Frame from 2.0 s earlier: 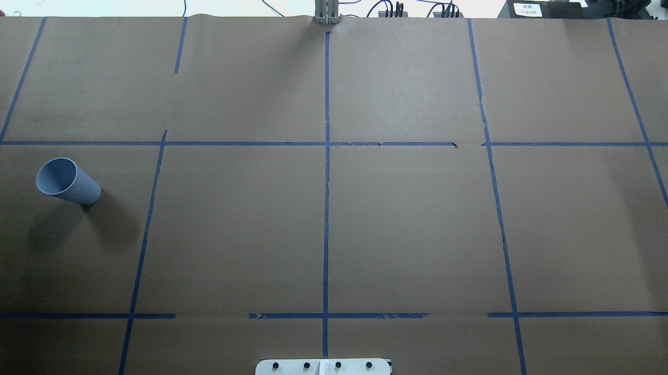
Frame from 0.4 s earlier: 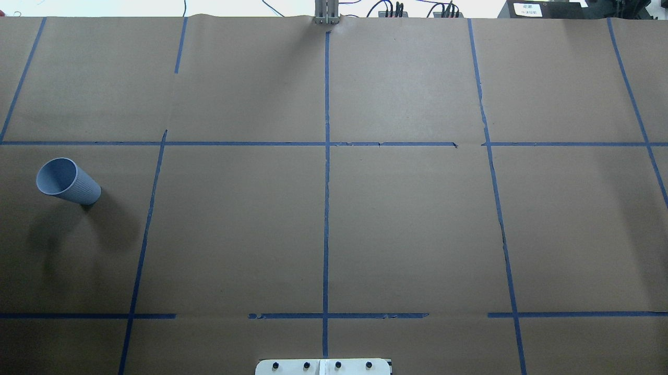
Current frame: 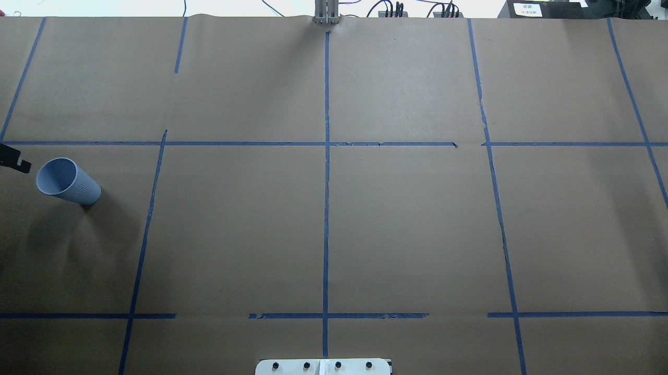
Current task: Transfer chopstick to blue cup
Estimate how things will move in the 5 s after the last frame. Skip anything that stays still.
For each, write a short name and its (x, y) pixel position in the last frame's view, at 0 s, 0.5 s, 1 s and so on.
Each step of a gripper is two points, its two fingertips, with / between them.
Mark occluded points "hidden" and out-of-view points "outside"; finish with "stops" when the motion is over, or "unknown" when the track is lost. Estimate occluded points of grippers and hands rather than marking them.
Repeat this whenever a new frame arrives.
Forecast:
blue cup: (69, 181) (69, 181) (72, 179) (81, 172) (108, 154) (229, 164) (300, 179) (316, 187) stops
robot's left gripper: outside/(25, 168) (15, 183)/(51, 183) (29, 189)/(62, 190) (56, 184)/(61, 184) (87, 157)/(89, 157) (208, 169)/(211, 168) (285, 185)/(287, 184) (301, 192)/(304, 192) (294, 190)/(319, 186) (242, 146)/(287, 138) (192, 120)/(241, 115)

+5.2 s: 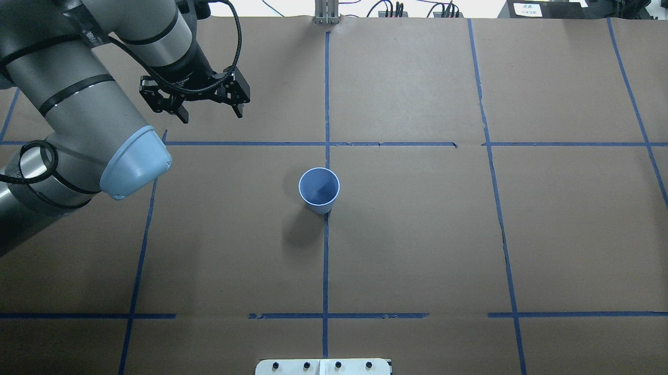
robot's left gripper: (189, 119)/(238, 114) (189, 119)/(238, 113) (189, 119)/(238, 113) (188, 120)/(237, 114) (188, 120)/(237, 115) (188, 120)/(237, 115) (188, 120)/(237, 115) (188, 120)/(237, 115) (185, 122)/(233, 117) (163, 117)/(211, 116) (88, 81)/(137, 88)

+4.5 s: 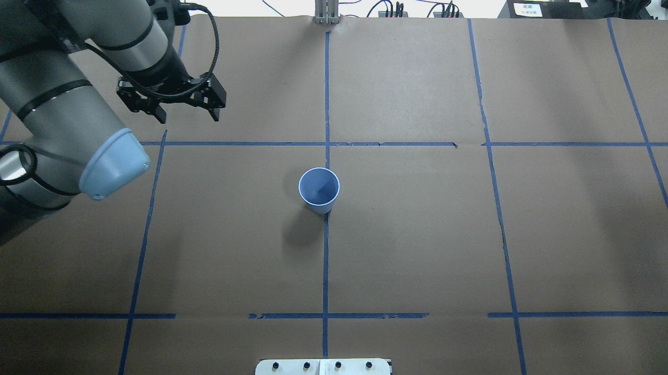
pink chopstick: hidden hidden hidden (382, 97) (339, 125) (317, 148) (314, 162) stops
robot's left gripper: (166, 119)/(215, 117) (92, 83)/(141, 90) (42, 56)/(91, 69) (15, 51)/(63, 66) (12, 55)/(60, 69) (12, 55)/(60, 69) (12, 55)/(60, 69) (11, 55)/(60, 68) outside/(19, 65) outside outside
robot's right gripper: outside outside (483, 18)/(489, 20) (375, 63)/(380, 64) (323, 97)/(328, 97) (314, 125)/(319, 125) (310, 140)/(322, 140) (297, 137)/(341, 137) (385, 111)/(437, 110) (530, 91)/(580, 81) (647, 106)/outside

